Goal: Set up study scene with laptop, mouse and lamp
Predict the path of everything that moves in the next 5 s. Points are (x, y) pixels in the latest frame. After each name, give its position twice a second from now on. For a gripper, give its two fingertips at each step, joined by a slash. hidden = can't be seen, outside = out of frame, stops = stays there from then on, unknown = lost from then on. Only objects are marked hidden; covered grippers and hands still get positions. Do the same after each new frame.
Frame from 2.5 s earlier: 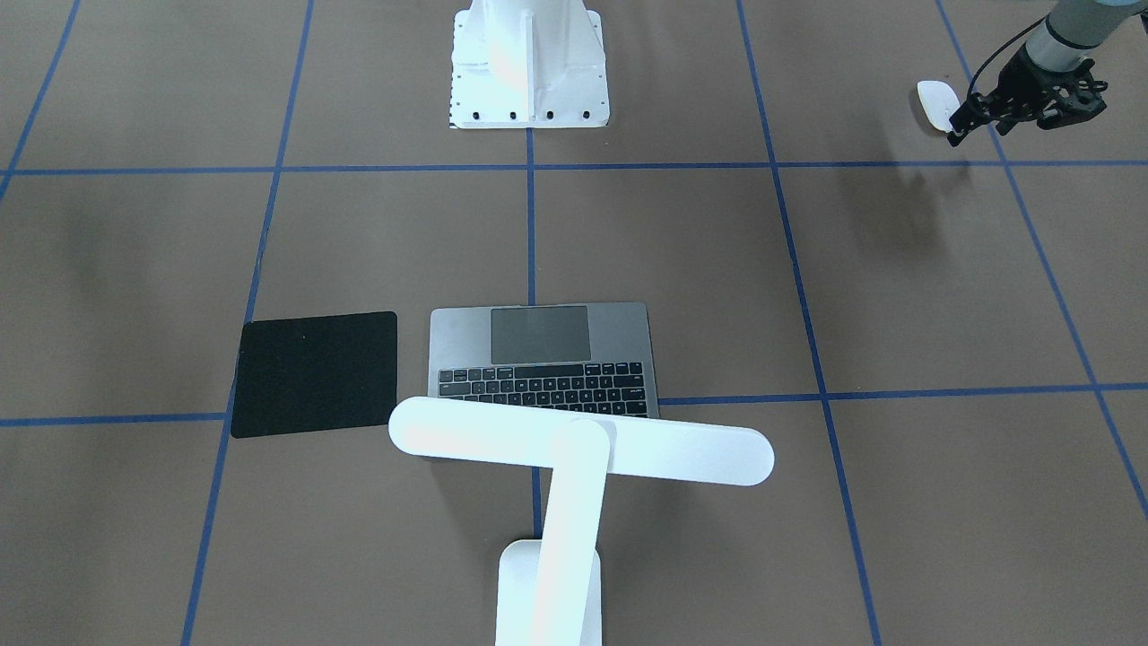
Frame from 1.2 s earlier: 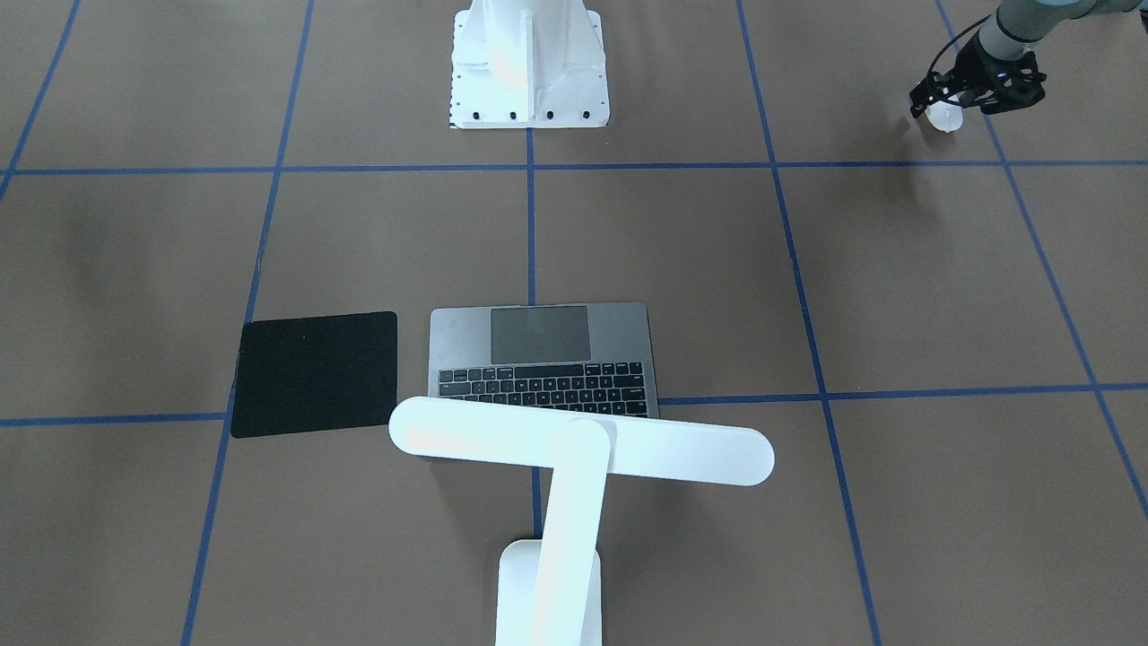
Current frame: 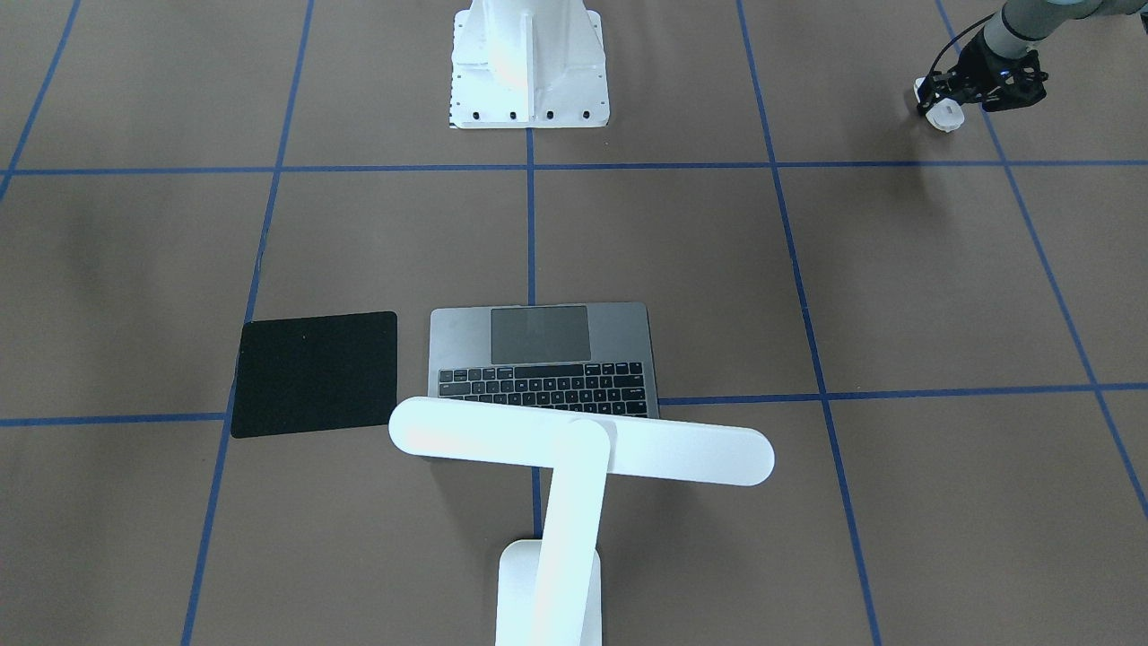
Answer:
white computer mouse: (938, 106) (908, 97) (865, 103) (809, 122) (748, 143) (670, 173) (576, 218) (482, 262) (399, 304) (370, 330) (353, 347)
robot's left gripper: (948, 108)/(919, 112) (926, 103)/(898, 105) (885, 94)/(858, 94) (825, 115)/(797, 113) (762, 149)/(732, 146) (684, 177)/(649, 173) (585, 219)/(548, 215) (488, 267)/(447, 263) (425, 305)/(382, 301) (391, 340)/(349, 333) (378, 353)/(336, 345)

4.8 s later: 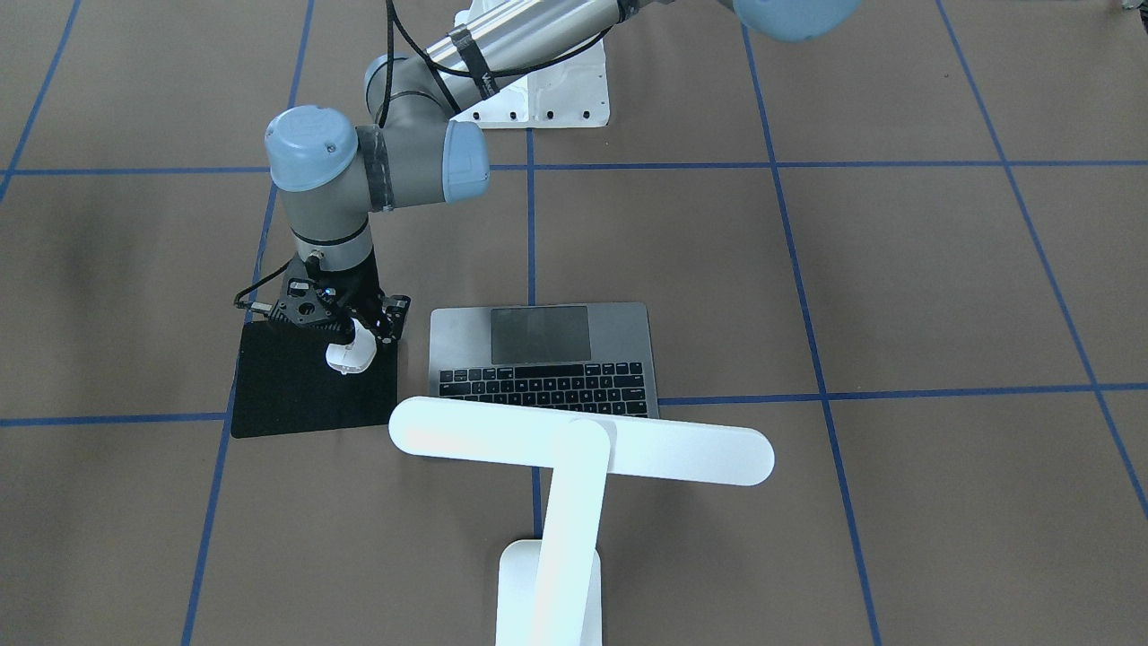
white computer mouse: (353, 345) (353, 350) (353, 355) (357, 362) (361, 370) stops
robot's left gripper: (382, 349)/(340, 342) (376, 355)/(334, 349) (377, 361)/(334, 358) (388, 365)/(334, 363) (379, 360)/(309, 355) (385, 355)/(310, 348) (544, 367)/(470, 355) (808, 377)/(737, 353) (1063, 361)/(988, 334) outside/(1120, 298) outside

